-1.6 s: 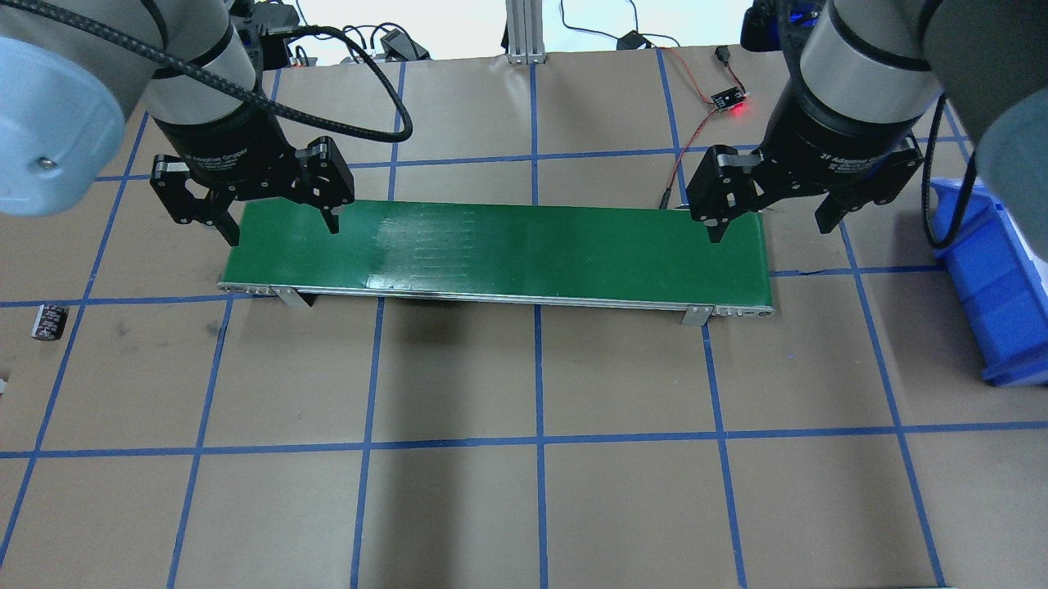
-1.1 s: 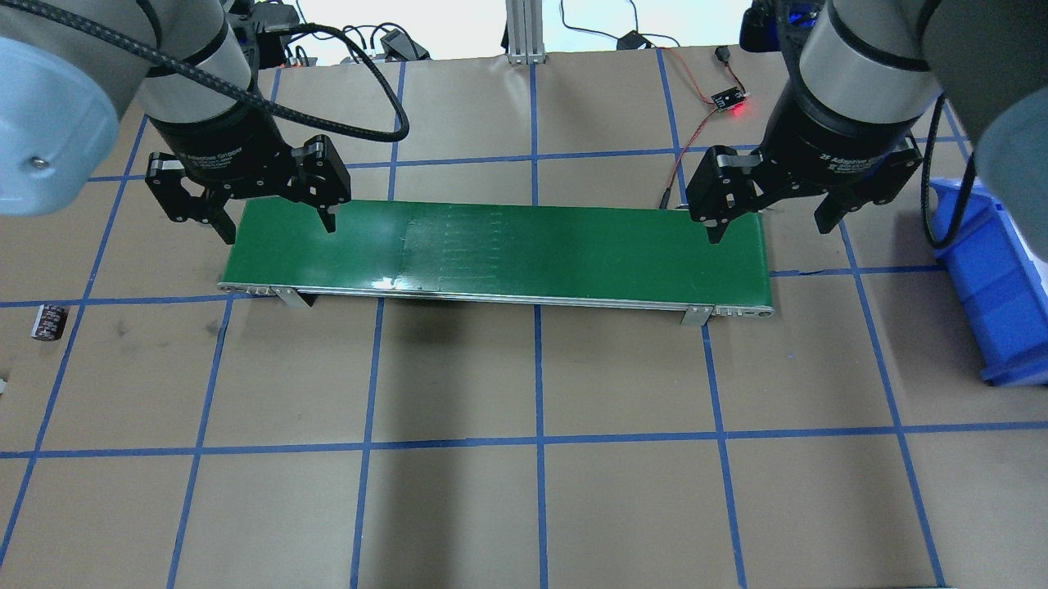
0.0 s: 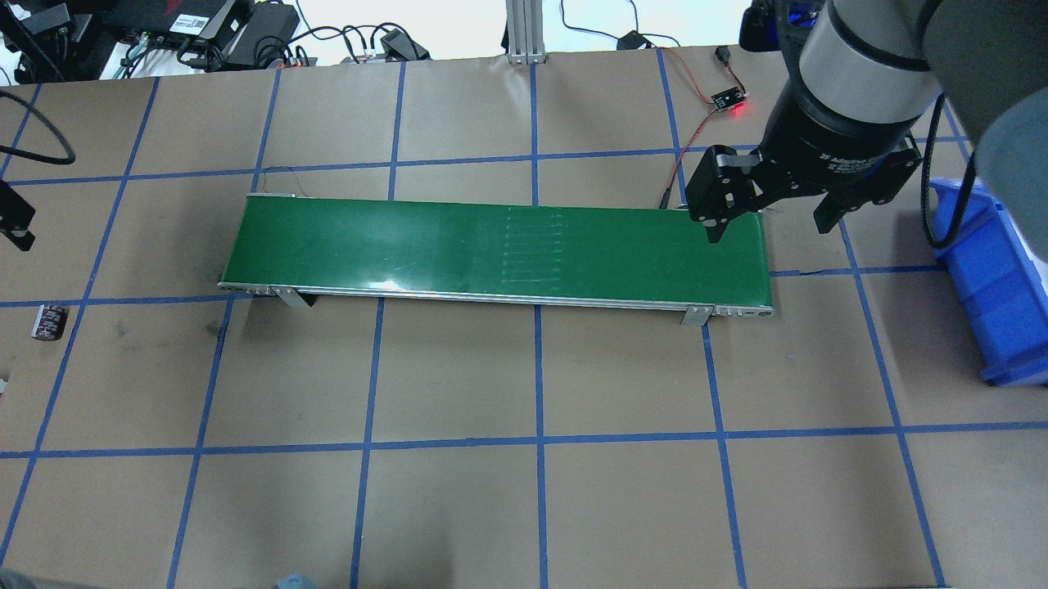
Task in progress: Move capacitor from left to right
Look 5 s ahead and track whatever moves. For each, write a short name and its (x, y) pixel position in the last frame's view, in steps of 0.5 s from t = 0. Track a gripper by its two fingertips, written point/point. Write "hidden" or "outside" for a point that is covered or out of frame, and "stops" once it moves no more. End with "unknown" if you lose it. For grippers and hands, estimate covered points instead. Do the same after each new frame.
small black capacitor: (49, 322) (49, 322) (49, 322) (49, 322) (49, 322) (49, 322) (48, 323) (41, 320) (59, 281) (178, 230) (257, 217)
robot's left gripper: outside/(29, 244) outside/(8, 279) outside/(51, 277) (10, 297)/(63, 296) (22, 329)/(73, 325) (25, 334)/(74, 329) (30, 333)/(64, 331) (27, 334)/(47, 333) (37, 290)/(59, 289) (169, 237)/(191, 238) (254, 226)/(275, 226)

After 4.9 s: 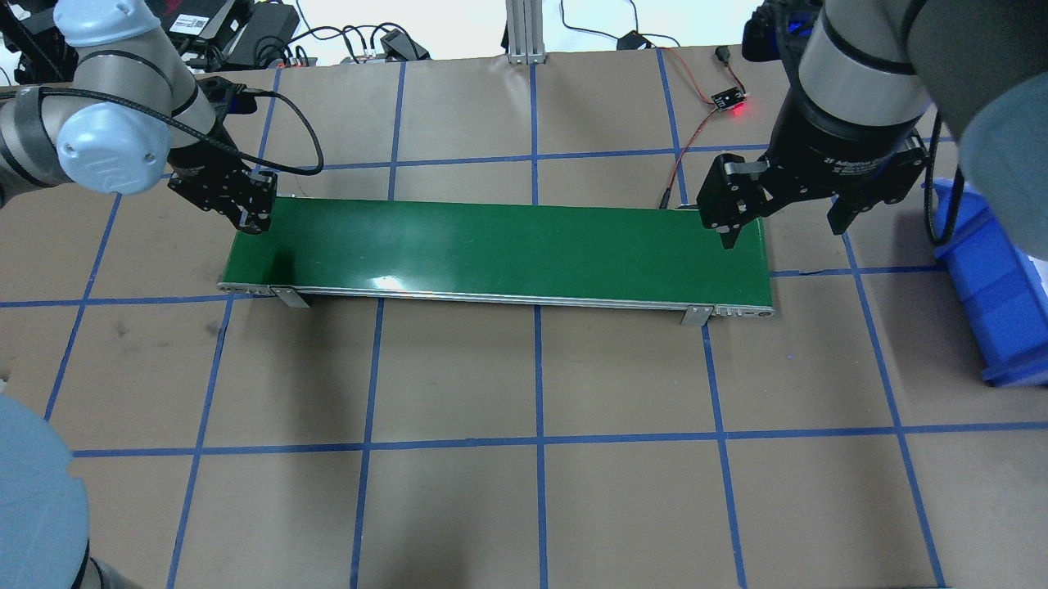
small black capacitor: (254, 216) (267, 218) (281, 220) (295, 224) (322, 227) (355, 229) (385, 229) (413, 231) (439, 231) (469, 231) (499, 233)
robot's left gripper: (239, 225)/(261, 226) (274, 232)/(294, 232) (276, 229)/(297, 229) (281, 229)/(302, 228) (272, 217)/(329, 212) (272, 212)/(339, 208) (226, 184)/(310, 182) (216, 152)/(303, 151) (220, 151)/(307, 149) stops
robot's right gripper: (729, 237)/(828, 226) (695, 224)/(777, 214) (678, 218)/(752, 210) (670, 228)/(736, 223) (673, 224)/(734, 223) (668, 228)/(725, 227) (655, 230)/(711, 230) stops

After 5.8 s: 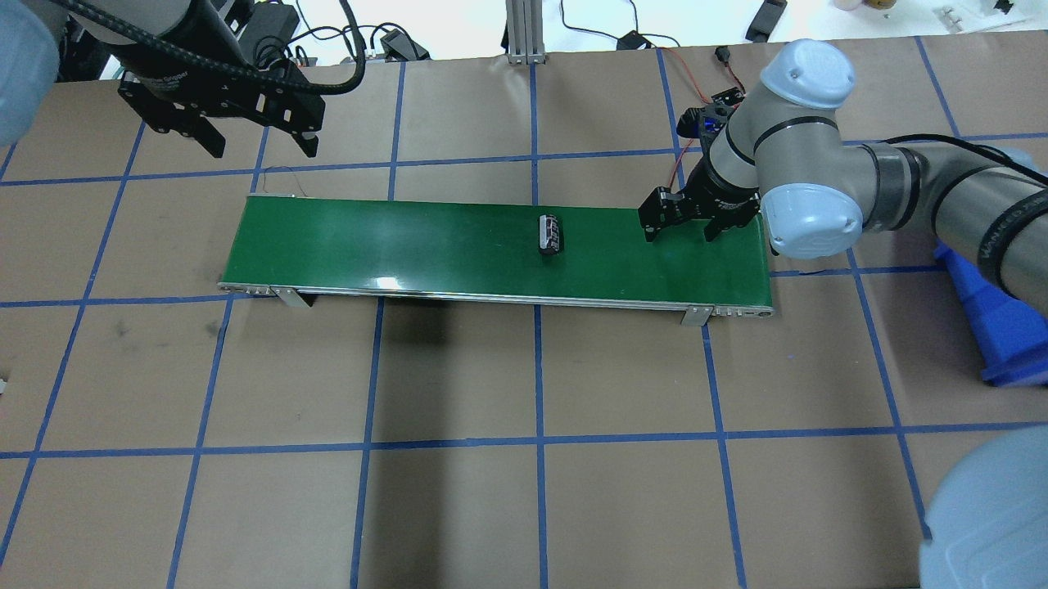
small black capacitor: (550, 234) (574, 236) (608, 236) (640, 236) (674, 233) (714, 225) (817, 191) (897, 183) hidden (1045, 261) (1045, 270)
robot's right gripper: (652, 233)/(707, 234) (642, 232)/(697, 236) (633, 227)/(687, 238) (628, 227)/(682, 241) (655, 235)/(687, 241) (698, 220)/(720, 221) (809, 181)/(835, 179) (1012, 204)/(1037, 197) outside outside (1042, 222)/outside

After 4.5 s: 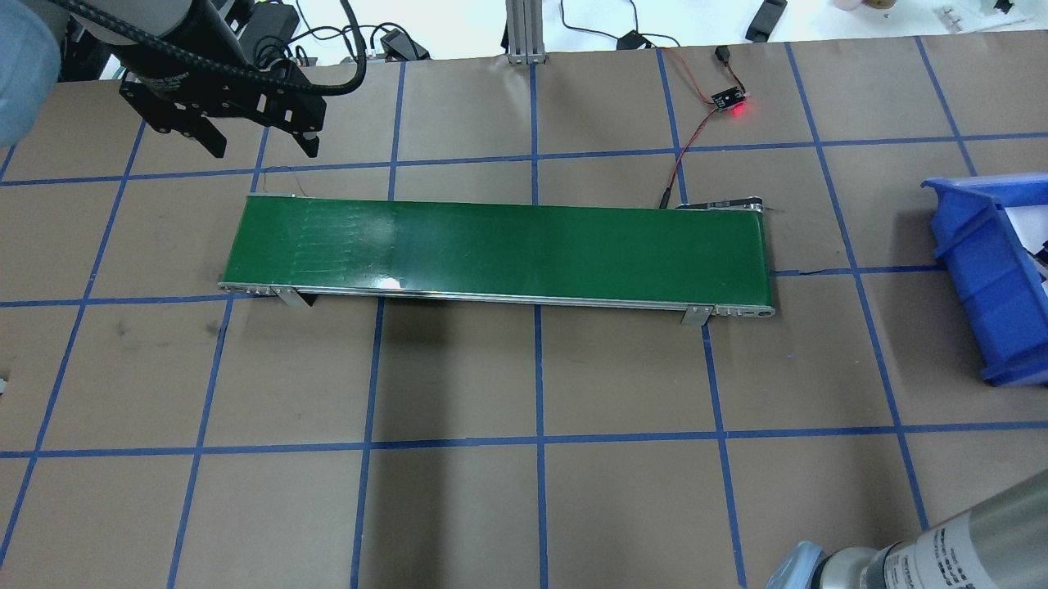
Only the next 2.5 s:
robot's right gripper: outside (1042, 221)/outside (938, 189)/(1008, 165) (806, 192)/(886, 175) (694, 198)/(781, 191) (676, 197)/(764, 192)

